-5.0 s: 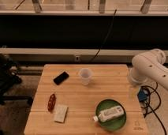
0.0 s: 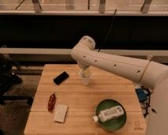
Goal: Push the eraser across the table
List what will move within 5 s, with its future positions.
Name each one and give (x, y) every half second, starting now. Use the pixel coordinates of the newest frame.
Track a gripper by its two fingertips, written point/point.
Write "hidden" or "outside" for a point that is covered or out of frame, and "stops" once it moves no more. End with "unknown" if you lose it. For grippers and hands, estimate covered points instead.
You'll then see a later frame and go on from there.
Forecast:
robot's right gripper: (86, 77)/(79, 62) (83, 76)/(76, 61) (81, 74)/(74, 60) (78, 71)/(74, 62) (75, 67)/(74, 65) (73, 66)/(72, 65) (71, 66)/(70, 66) (70, 67)/(70, 66) (70, 69)/(70, 68) (70, 70)/(69, 69) (70, 72)/(69, 71)

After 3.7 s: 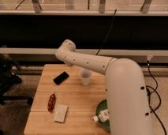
black eraser: (61, 78) (61, 78) (61, 78) (61, 78) (61, 78) (61, 78) (61, 78) (61, 78) (60, 78) (58, 77) (55, 77)
robot's right gripper: (70, 68)/(70, 67) (70, 69)/(70, 68) (70, 70)/(70, 69) (69, 73)/(69, 72) (69, 77)/(68, 76) (68, 80)/(67, 80) (68, 81)/(68, 80) (68, 81)/(68, 80) (65, 80)/(65, 80) (63, 79)/(62, 78) (59, 78)/(58, 78)

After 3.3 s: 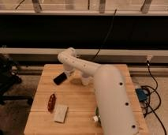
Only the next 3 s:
black eraser: (61, 78) (61, 78) (59, 78) (56, 77) (53, 77) (50, 76) (47, 76)
robot's right gripper: (68, 81)/(68, 80) (67, 81)/(66, 80) (64, 80)/(63, 79) (61, 78)/(60, 78) (57, 78)/(56, 78) (54, 78)/(53, 77) (51, 78)/(50, 77)

